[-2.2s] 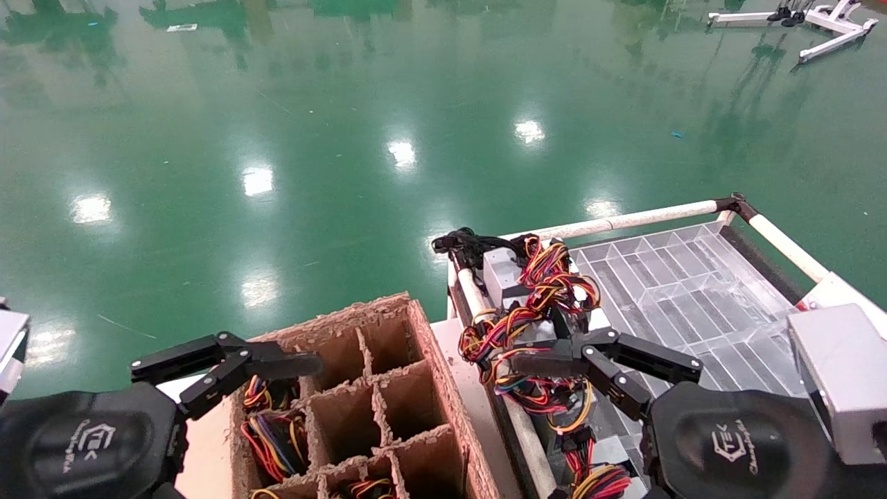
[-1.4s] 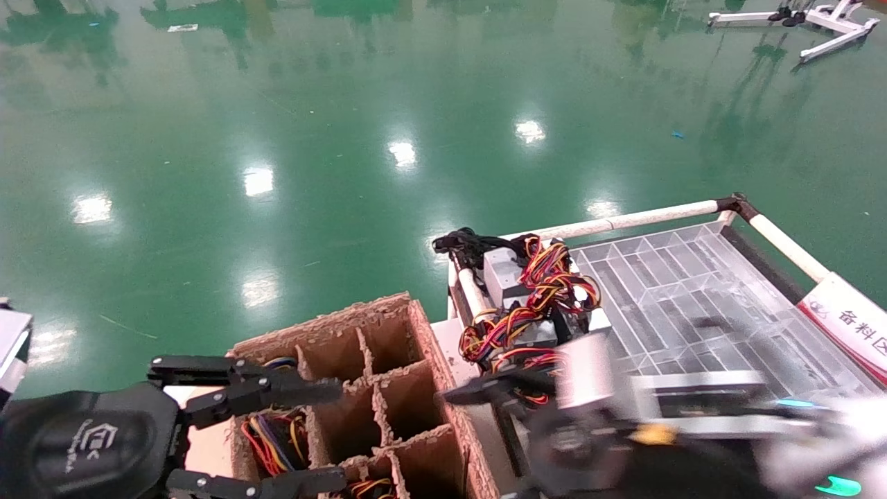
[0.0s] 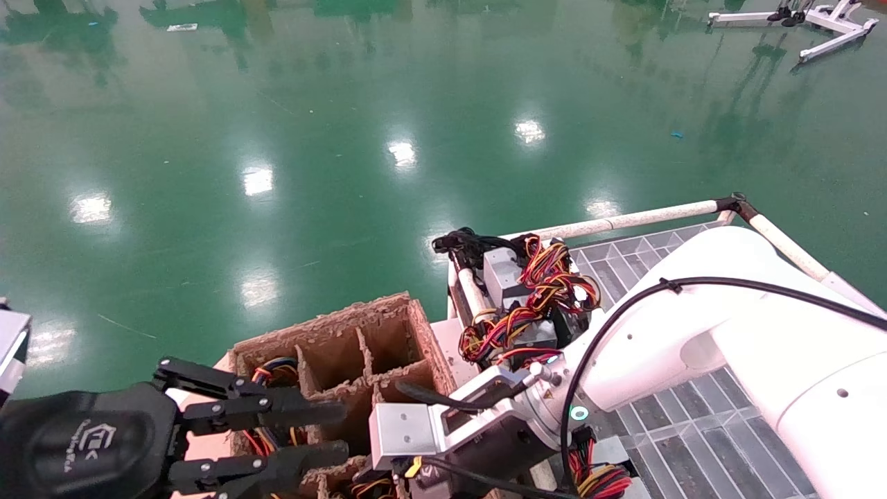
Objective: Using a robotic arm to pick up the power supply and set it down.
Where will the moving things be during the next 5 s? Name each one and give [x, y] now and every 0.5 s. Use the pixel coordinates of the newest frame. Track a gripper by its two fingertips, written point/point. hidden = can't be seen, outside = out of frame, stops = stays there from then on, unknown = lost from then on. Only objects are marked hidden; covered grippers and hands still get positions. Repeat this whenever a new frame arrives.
grey power supply with coloured cables: [367, 493] [367, 493] [367, 493] [365, 478] [362, 458] [376, 423] [463, 329] [549, 234] [631, 230] [658, 275] [647, 352]
left gripper: [346, 412]/[348, 452] [334, 390]/[328, 473] [323, 368]/[309, 495] stops
right gripper: [358, 487]/[385, 498] [361, 492]/[380, 498] [364, 498]/[374, 498] [355, 456]/[361, 458] [343, 401]/[346, 408] [353, 336]/[353, 345] [447, 225]/[447, 236] [541, 115]/[542, 126] [634, 107]/[633, 118] [660, 164]/[660, 175] [643, 265]/[643, 276]

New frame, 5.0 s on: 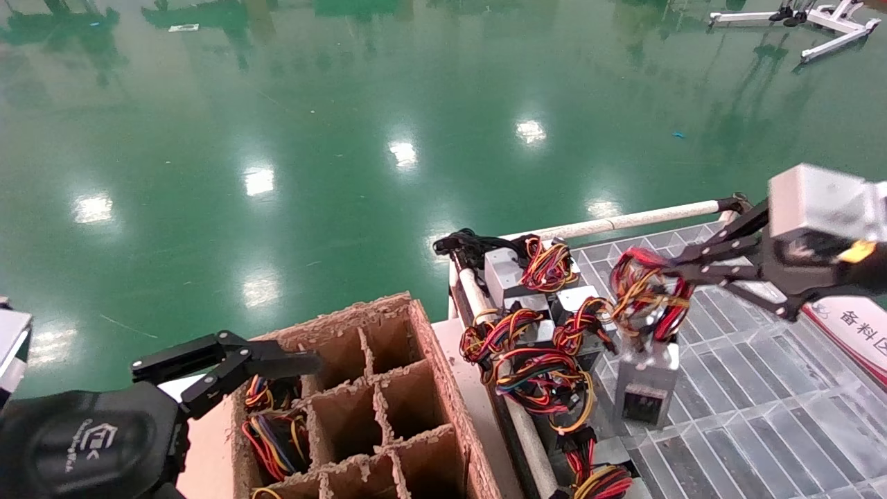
grey power supply with coloured cables: [647, 352] [624, 367] [613, 370] [610, 366] [615, 369] [612, 366] [610, 364] [610, 364] [610, 363] [612, 368] [616, 376]
right gripper: [643, 265]/[643, 276] [606, 284]/[607, 295] [597, 293]/[598, 305] [606, 297]/[606, 309] [636, 309]/[638, 322] [611, 293]/[612, 305] [596, 285]/[596, 295] [595, 286]/[595, 296] [595, 287]/[594, 296] [607, 308]/[605, 317] [628, 342]/[625, 352]

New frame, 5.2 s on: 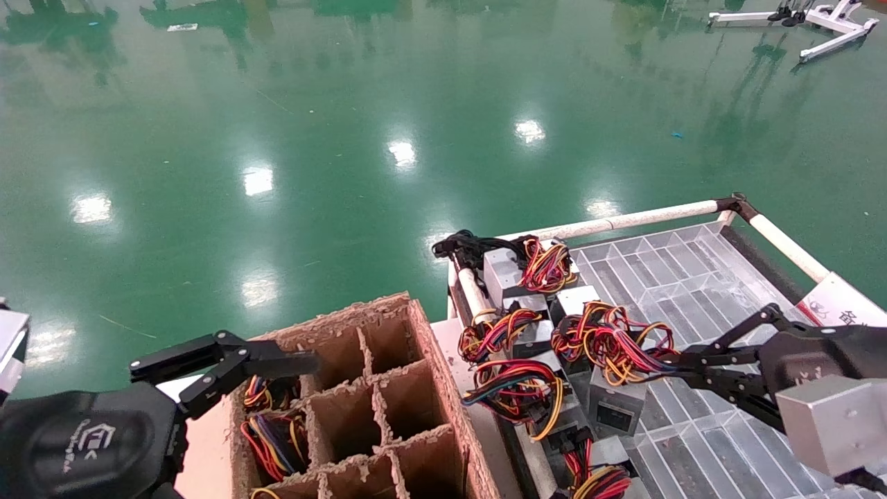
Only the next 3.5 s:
grey power supply with coloured cables: [618, 380] [629, 391] [639, 384] [635, 392] [627, 392] [618, 387] [620, 390] [622, 393]
right gripper: [636, 356]/[633, 366] [653, 394]/[650, 405] [672, 380]/[669, 391] [659, 385]/[656, 395] [641, 382]/[639, 392] [624, 356]/[621, 382] [623, 315]/[613, 379] [621, 274]/[606, 375]

